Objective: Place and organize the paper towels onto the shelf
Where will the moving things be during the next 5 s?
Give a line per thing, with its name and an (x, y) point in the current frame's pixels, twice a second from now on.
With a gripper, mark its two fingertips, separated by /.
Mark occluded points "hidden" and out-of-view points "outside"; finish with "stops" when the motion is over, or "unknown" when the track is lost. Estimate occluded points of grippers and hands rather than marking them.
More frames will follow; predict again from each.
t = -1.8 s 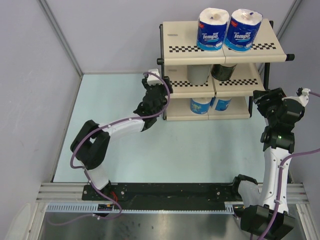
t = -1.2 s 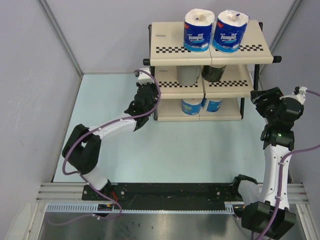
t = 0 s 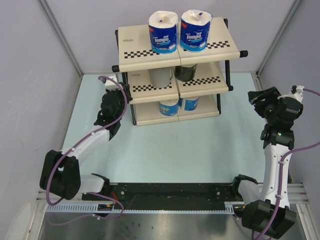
beige three-tier shelf: (177, 71) (174, 74) (174, 74) (174, 75) (175, 76) (175, 76) stops
dark blue Tempo roll: (195, 31) (192, 34) (192, 35) (193, 36) (194, 37) (194, 37) (195, 38) stops
black wrapped roll: (186, 69) (183, 72) (183, 73) (184, 74) (185, 75) (185, 75) (186, 77) stops
light blue and white roll: (189, 101) (187, 104) (186, 105) (187, 105) (187, 106) (188, 106) (188, 108) stops
robot's left gripper: (125, 85)/(127, 84) (122, 86)/(124, 86) (123, 87)/(125, 87) (123, 87)/(126, 87) (124, 86)/(126, 86) (125, 86)/(127, 86) (125, 86)/(127, 86) (126, 89)/(134, 91) (122, 93)/(134, 94) (111, 101)/(126, 101) (115, 116)/(127, 115)
robot's right gripper: (250, 92)/(256, 100) (247, 92)/(254, 100) (239, 92)/(244, 98) (242, 92)/(242, 93) (240, 84)/(240, 84) (230, 83)/(230, 83) (225, 84)/(225, 84) (237, 84)/(238, 84) (253, 79)/(256, 84) (252, 81)/(256, 85) (235, 96)/(237, 98)

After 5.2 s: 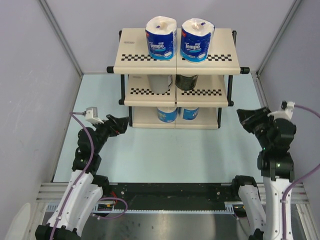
robot's left gripper: (116, 119)/(128, 117) (119, 121)/(130, 119) (119, 122)/(130, 119) (119, 121)/(131, 118) (120, 121)/(131, 118) (120, 121)/(131, 118) (120, 121)/(131, 118) (120, 121)/(131, 119) (119, 122)/(130, 119) (118, 121)/(129, 118) (126, 100)/(126, 100)
robot's right gripper: (238, 109)/(239, 111) (223, 128)/(223, 129) (216, 122)/(216, 122) (210, 115)/(210, 115) (206, 112)/(206, 112) (202, 108)/(202, 108) (199, 105)/(199, 105) (197, 106)/(197, 107) (214, 103)/(214, 103) (224, 111)/(224, 112) (220, 109)/(221, 109)

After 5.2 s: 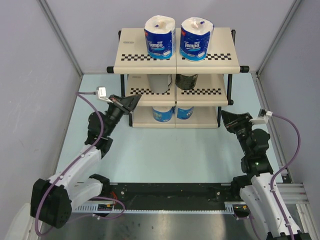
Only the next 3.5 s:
robot's left gripper: (140, 94)/(140, 94) (140, 83)/(140, 83) (145, 73)/(145, 73) (148, 72)/(148, 72) (151, 73)/(151, 73) (136, 75)/(136, 75) (123, 106)/(130, 101) (107, 123)/(122, 116)
robot's right gripper: (222, 111)/(222, 111) (227, 112)/(227, 113) (228, 112)/(229, 112) (228, 112)/(229, 113) (228, 112)/(229, 113) (232, 112)/(233, 112) (234, 108)/(242, 113) (232, 117)/(247, 125)

